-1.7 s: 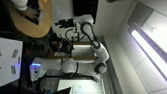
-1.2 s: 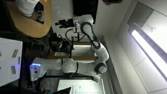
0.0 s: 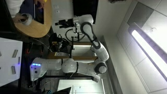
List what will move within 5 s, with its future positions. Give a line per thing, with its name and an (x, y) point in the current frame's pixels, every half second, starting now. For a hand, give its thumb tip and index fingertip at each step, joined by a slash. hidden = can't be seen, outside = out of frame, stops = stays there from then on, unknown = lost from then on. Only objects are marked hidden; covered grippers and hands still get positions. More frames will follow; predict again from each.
white VR controller: (25, 19) (33, 13) (38, 10) (39, 9) (35, 8) (19, 7) (7, 7) hidden hidden hidden hidden
purple whiteboard eraser: (40, 7) (43, 4) (45, 2) hidden hidden hidden hidden hidden hidden hidden hidden
hand on the left: (27, 18)/(21, 22) (35, 12)/(29, 17) (40, 9)/(34, 14) (40, 9)/(34, 14) (38, 8)/(32, 13) (27, 8)/(23, 11) (18, 8)/(16, 9) outside outside outside outside
hand on the right: (36, 4)/(39, 8) (41, 2)/(44, 7) (43, 1)/(46, 3) outside outside outside outside outside outside outside outside

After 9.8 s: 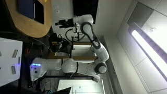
tablet with blue cover: (31, 10) (31, 10) (31, 10) (31, 10) (31, 11) (31, 13) stops

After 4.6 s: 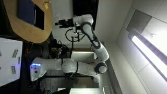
hand on the right: outside outside outside outside outside outside outside outside (25, 7)/(28, 10) (33, 12)/(35, 15) (35, 8)/(37, 10)

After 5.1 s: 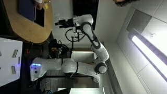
hand on the right: (35, 7)/(37, 9) (37, 3)/(39, 8) (22, 0)/(27, 1) outside outside outside outside outside outside outside outside

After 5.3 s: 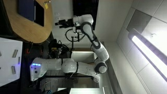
hand on the left: outside outside outside outside outside outside outside outside (23, 29)/(32, 28) (26, 36)/(30, 33) outside

